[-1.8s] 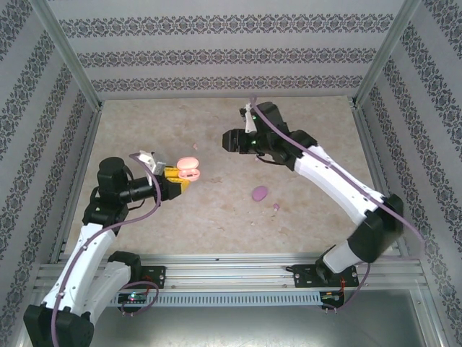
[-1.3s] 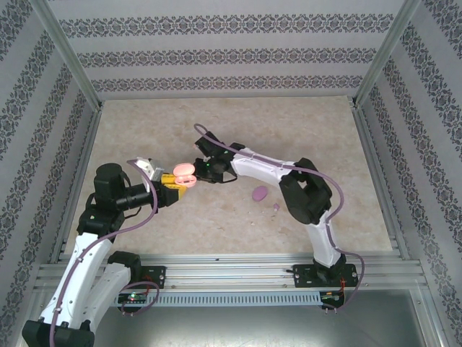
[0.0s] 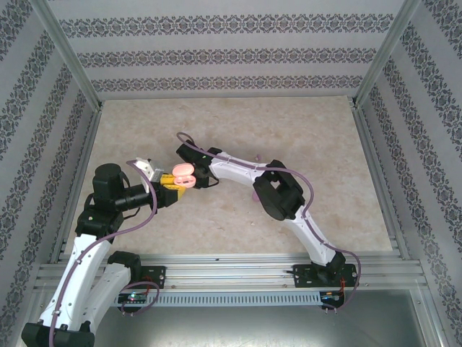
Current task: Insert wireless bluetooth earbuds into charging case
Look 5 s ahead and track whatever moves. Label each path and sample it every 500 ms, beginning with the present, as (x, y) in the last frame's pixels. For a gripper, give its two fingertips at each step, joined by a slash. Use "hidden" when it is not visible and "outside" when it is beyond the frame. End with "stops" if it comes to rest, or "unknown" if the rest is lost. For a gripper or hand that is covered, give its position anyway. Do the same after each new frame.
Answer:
pink earbud charging case: (184, 176) (193, 175) (201, 174) (208, 173) (208, 173) (207, 173) (207, 173) hidden hidden hidden (197, 161)
pink earbud: hidden hidden hidden (236, 176) hidden hidden hidden hidden hidden hidden (203, 165)
robot's left gripper: (179, 181)/(183, 187) (180, 181)/(184, 187) (186, 177)/(189, 182) (205, 175)/(208, 181) (205, 175)/(209, 182) (204, 176)/(207, 183) (204, 177)/(207, 184) (204, 177)/(207, 184) (204, 177)/(207, 184) (202, 175)/(206, 181) (192, 166)/(197, 171)
robot's right gripper: (184, 183)/(189, 184) (193, 185)/(194, 185) (233, 165)/(234, 165) (236, 177)/(237, 177) (215, 172)/(216, 172) (206, 172)/(206, 172) (207, 176)/(208, 176) (203, 176)/(205, 175) (200, 177)/(209, 175) (201, 164)/(210, 163) (231, 126)/(239, 127)

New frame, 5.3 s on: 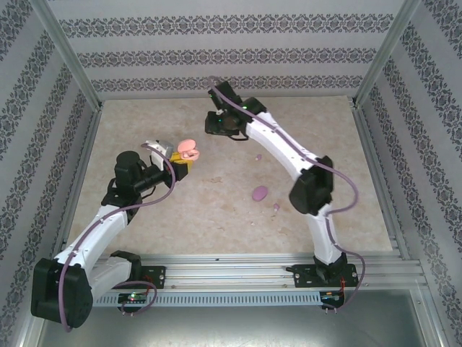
pink earbud charging case: (188, 150) (182, 144) (182, 144) (182, 143) (181, 143) (183, 148) (191, 155) (190, 157) (189, 159) (190, 161) (191, 162)
pink earbud: (194, 153) (188, 147) (188, 148) (188, 148) (188, 147) (189, 152) (196, 159) (196, 162) (196, 163) (196, 165) (197, 167)
pink earbud: (195, 147) hidden hidden hidden hidden hidden hidden (241, 205) (241, 205) hidden hidden
robot's left gripper: (184, 155)/(189, 159) (179, 149)/(184, 153) (178, 149)/(184, 153) (178, 149)/(184, 153) (179, 148)/(184, 152) (180, 154)/(184, 158) (187, 160)/(192, 165) (186, 162)/(191, 167) (186, 165)/(191, 170) stops
robot's right gripper: (209, 126)/(217, 127) (189, 136)/(198, 137) (191, 143)/(200, 144) (192, 143)/(199, 144) (196, 146)/(199, 147) (218, 168)/(220, 168) (237, 202)/(241, 201) (234, 198)/(242, 196) (234, 199)/(242, 198) (236, 202)/(243, 201) (237, 202)/(241, 201)

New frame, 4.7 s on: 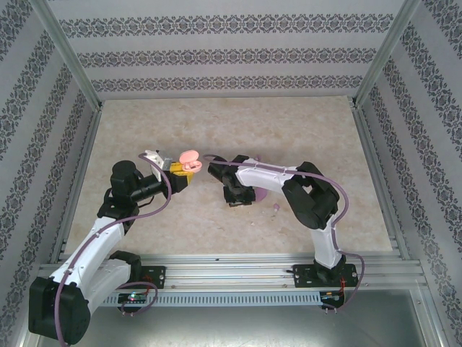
pink earbud charging case: (191, 161) (192, 163) (202, 167) (208, 171) (212, 174) (213, 175) (214, 176) (213, 174) stops
pink earbud: (196, 166) (198, 168) (207, 172) hidden hidden hidden hidden hidden hidden hidden hidden
robot's left gripper: (187, 167)/(191, 172) (189, 168)/(193, 173) (198, 171)/(201, 177) (207, 176)/(209, 182) (209, 178)/(211, 184) (209, 178)/(211, 185) (210, 179)/(212, 186) (210, 178)/(212, 184) (208, 176)/(210, 183) stops
robot's right gripper: (237, 203)/(243, 203) (238, 200)/(241, 200) (241, 180)/(243, 180) (216, 173)/(218, 173) (213, 177)/(214, 176) (217, 178)/(218, 177) (215, 178)/(217, 177) (214, 177)/(216, 176) (213, 175)/(215, 174) (210, 177)/(216, 174) (211, 177)/(219, 173)

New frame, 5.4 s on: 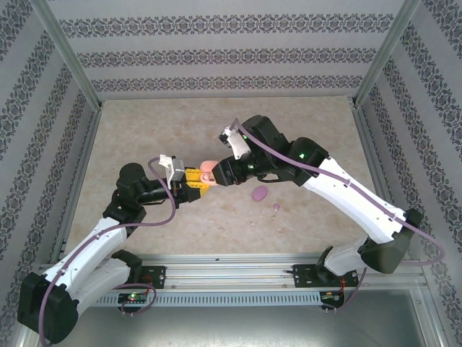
pink earbud charging case: (211, 173) (211, 173) (211, 173) (211, 173) (211, 173) (212, 173) (211, 171) (208, 167) (204, 164) (192, 158) (185, 165)
robot's left gripper: (207, 176)/(209, 183) (207, 176)/(209, 183) (207, 176)/(209, 183) (207, 176)/(209, 184) (207, 177)/(209, 184) (208, 174)/(210, 181) (209, 169)/(211, 176) (209, 165)/(212, 171) (196, 157)/(209, 180) (161, 165)/(186, 176) (157, 163)/(182, 173)
robot's right gripper: (214, 174)/(223, 169) (216, 175)/(224, 172) (212, 176)/(220, 173) (214, 174)/(222, 171) (226, 144)/(236, 143) (216, 158)/(225, 158) (219, 165)/(229, 167) (209, 165)/(215, 168) (205, 160)/(209, 163) (184, 150)/(188, 152) (180, 160)/(186, 162)

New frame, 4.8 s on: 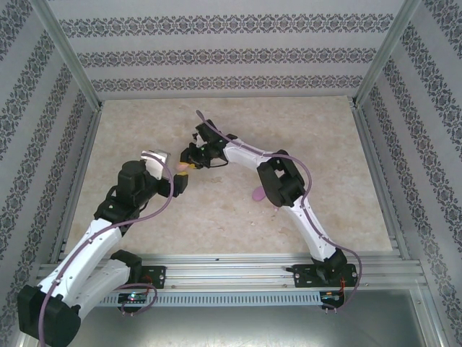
purple earbud charging case: (260, 193) (260, 193) (260, 193) (260, 193) (261, 193) (264, 195) (264, 195) (261, 191) (257, 187) (244, 179) (225, 166)
robot's left gripper: (158, 163)/(184, 172) (157, 163)/(182, 172) (189, 170)/(206, 177) (241, 197)/(254, 210) (254, 193)/(264, 206) (261, 194)/(266, 202) (256, 193)/(260, 199) (252, 186)/(255, 192) (252, 183)/(255, 189) (228, 159)/(238, 179) (211, 164)/(222, 184)
robot's right gripper: (181, 161)/(185, 163) (186, 158)/(197, 161) (211, 154)/(224, 156) (270, 185)/(283, 191) (281, 183)/(293, 190) (277, 181)/(288, 189) (274, 184)/(284, 192) (259, 181)/(268, 190) (253, 181)/(257, 184) (243, 174)/(246, 178) (219, 157)/(221, 162)

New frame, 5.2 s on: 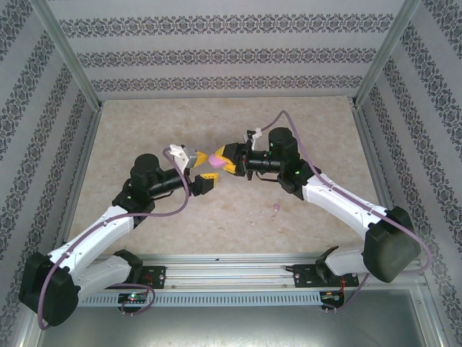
purple earbud charging case: (217, 160) (214, 160) (216, 158) (217, 158) (218, 159) (219, 158) (219, 158) (219, 163) (219, 168) stops
robot's left gripper: (208, 157)/(218, 173) (213, 155)/(218, 164) (212, 155)/(217, 164) (214, 154)/(219, 164) (215, 156)/(220, 165) (217, 156)/(221, 164) (218, 157)/(221, 164) (217, 162)/(219, 169) (216, 168)/(218, 175) (217, 172)/(218, 179) (218, 172)/(219, 179)
robot's right gripper: (216, 155)/(218, 160) (213, 156)/(214, 161) (214, 154)/(215, 159) (216, 153)/(217, 158) (217, 154)/(218, 159) (217, 154)/(218, 159) (216, 153)/(219, 162) (230, 152)/(237, 157) (235, 166)/(243, 156) (226, 180)/(230, 162) (224, 181)/(226, 166)

